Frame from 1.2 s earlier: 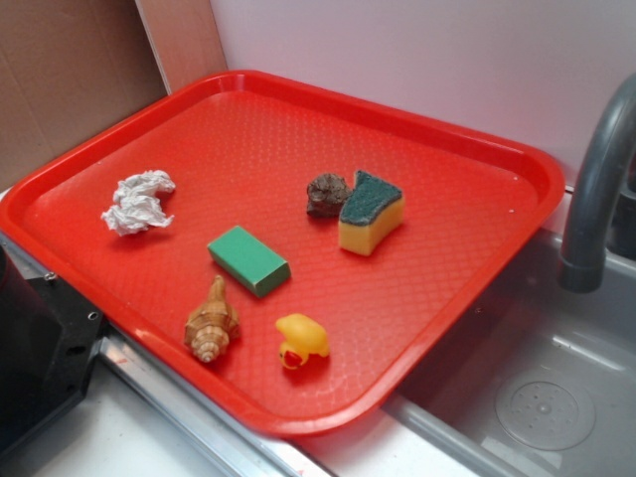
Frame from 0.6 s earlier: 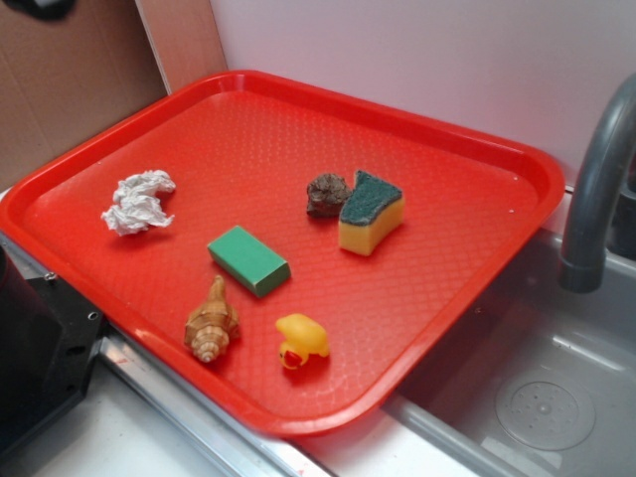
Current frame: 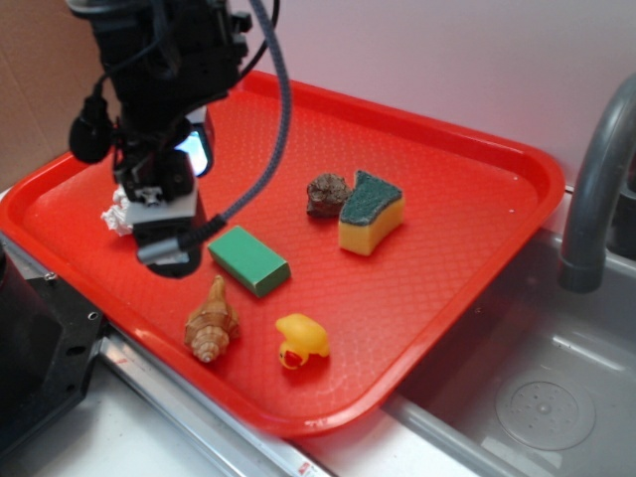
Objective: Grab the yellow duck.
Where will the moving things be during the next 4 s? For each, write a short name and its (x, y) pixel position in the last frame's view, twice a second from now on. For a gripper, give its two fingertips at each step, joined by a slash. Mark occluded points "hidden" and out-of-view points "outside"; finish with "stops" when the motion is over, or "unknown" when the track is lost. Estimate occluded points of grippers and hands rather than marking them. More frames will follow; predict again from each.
yellow rubber duck: (302, 340) (302, 340) (302, 340) (295, 335) (210, 305) (202, 301) (197, 299) (193, 302) (191, 304)
brown spiral seashell: (212, 323) (212, 323) (212, 323) (212, 323) (168, 300) (155, 296) (147, 293) stops
green rectangular block: (248, 260) (248, 260) (248, 260) (248, 260) (240, 256) stops
robot's right gripper: (200, 172)/(190, 243) (248, 232)/(236, 306) (299, 311)/(283, 391) (334, 322)/(331, 380) (279, 302)/(280, 324) (179, 213)/(199, 248) (156, 236)/(177, 287) (201, 280)/(221, 330) (207, 295)/(223, 334)

